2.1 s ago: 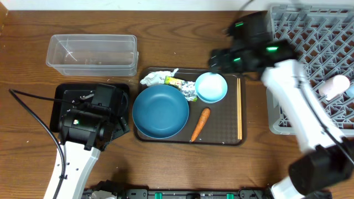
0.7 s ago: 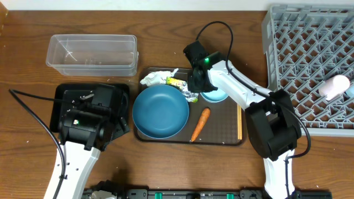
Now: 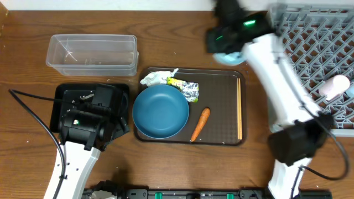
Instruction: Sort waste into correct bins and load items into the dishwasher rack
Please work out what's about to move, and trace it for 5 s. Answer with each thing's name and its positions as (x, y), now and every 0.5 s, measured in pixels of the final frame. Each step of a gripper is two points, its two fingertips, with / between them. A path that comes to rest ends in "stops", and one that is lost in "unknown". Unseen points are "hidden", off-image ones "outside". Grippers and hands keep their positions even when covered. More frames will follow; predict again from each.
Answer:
small light blue bowl: (230, 50) (289, 34) (325, 28) (327, 36) (331, 45) (335, 53) (339, 61) stops
robot's right gripper: (219, 43)/(219, 43) (299, 14)/(299, 14) (318, 25)/(318, 25) (324, 31)/(324, 31) (331, 37)/(331, 37) (342, 48)/(348, 57) outside (292, 21)/(311, 36) (217, 61)/(247, 65) (212, 80)/(240, 81) (211, 87)/(238, 87)

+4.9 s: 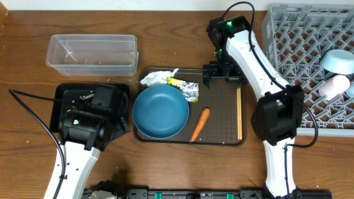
wooden chopstick: (238, 109) (238, 109) (238, 109) (238, 109) (238, 109) (238, 109) (238, 109) (237, 110) (234, 110) (235, 94) (251, 69)
robot's right gripper: (210, 87)/(238, 87) (217, 90)/(244, 90) (225, 100)/(253, 99) (217, 96)/(244, 98) (222, 101)/(243, 104) (218, 101)/(239, 103) (218, 103)/(239, 105) (220, 104)/(238, 106) (230, 105)/(234, 106) (234, 100)/(234, 100) (267, 47)/(270, 47)

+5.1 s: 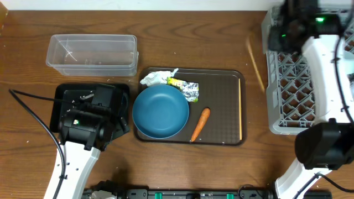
wooden chopstick: (256, 64) (260, 61) (262, 59) hidden (262, 59) hidden hidden (262, 59) stops
wooden chopstick: (240, 109) (240, 109) (240, 109) (240, 109) (240, 109) (240, 109) (240, 109) (239, 109) (234, 109) (227, 108) (274, 44)
robot's right gripper: (279, 42)/(281, 42) (286, 36)/(296, 38) (240, 51)/(261, 51) (235, 59)/(258, 57) (243, 60)/(259, 60) (227, 93)/(239, 93) (226, 101)/(240, 101) (227, 102)/(241, 102) (228, 102)/(234, 102) (227, 101)/(227, 101) (280, 32)/(280, 32)

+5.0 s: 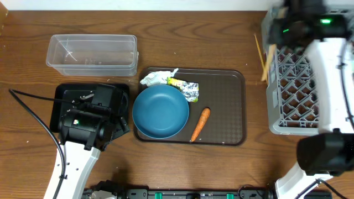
wooden chopstick: (262, 59) (262, 59) (262, 59) (262, 59) (262, 59) hidden (262, 59) (260, 60) (254, 61) (253, 61) (249, 62)
wooden chopstick: (274, 44) (296, 36) (285, 48) (279, 54) hidden (279, 54) hidden hidden hidden hidden hidden
robot's right gripper: (280, 32)/(280, 32) (297, 29)/(300, 29) (279, 36)/(296, 40) (235, 39)/(256, 37) (236, 41)/(258, 39) (237, 48)/(259, 46) (246, 48)/(268, 47) (242, 53)/(264, 53) (240, 50)/(259, 54) (247, 57)/(258, 58) (249, 60)/(249, 60)

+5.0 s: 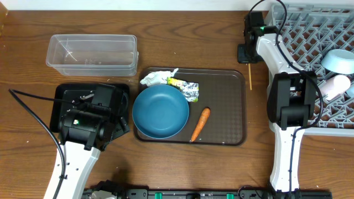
wooden chopstick: (249, 62) (252, 40) (296, 32) (290, 42) (283, 53) hidden (280, 59) stops
robot's right gripper: (249, 60)/(249, 60) (254, 33)/(254, 33) (297, 29)/(297, 29) (281, 37)/(296, 39) (267, 41)/(280, 43) (220, 65)/(226, 65) (206, 87)/(212, 86) (213, 85)/(228, 83) (211, 94)/(240, 94) (197, 101)/(222, 104) (195, 96)/(219, 98)

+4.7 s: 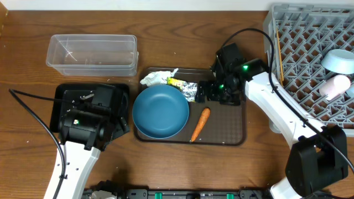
robot's left gripper: (86, 138)/(116, 125) (86, 138)/(116, 125) (86, 138)/(116, 125) (86, 138)/(116, 125) (86, 138)/(116, 125) (86, 138)/(116, 125) (86, 138)/(116, 125) (86, 138)/(116, 125) (115, 139)/(140, 122) (159, 133)/(187, 129) (184, 118)/(210, 124)
robot's right gripper: (196, 99)/(220, 102) (190, 92)/(214, 93) (186, 83)/(209, 86) (185, 90)/(208, 93) (207, 93)/(235, 98) (249, 94)/(280, 104) (272, 90)/(301, 107) stops

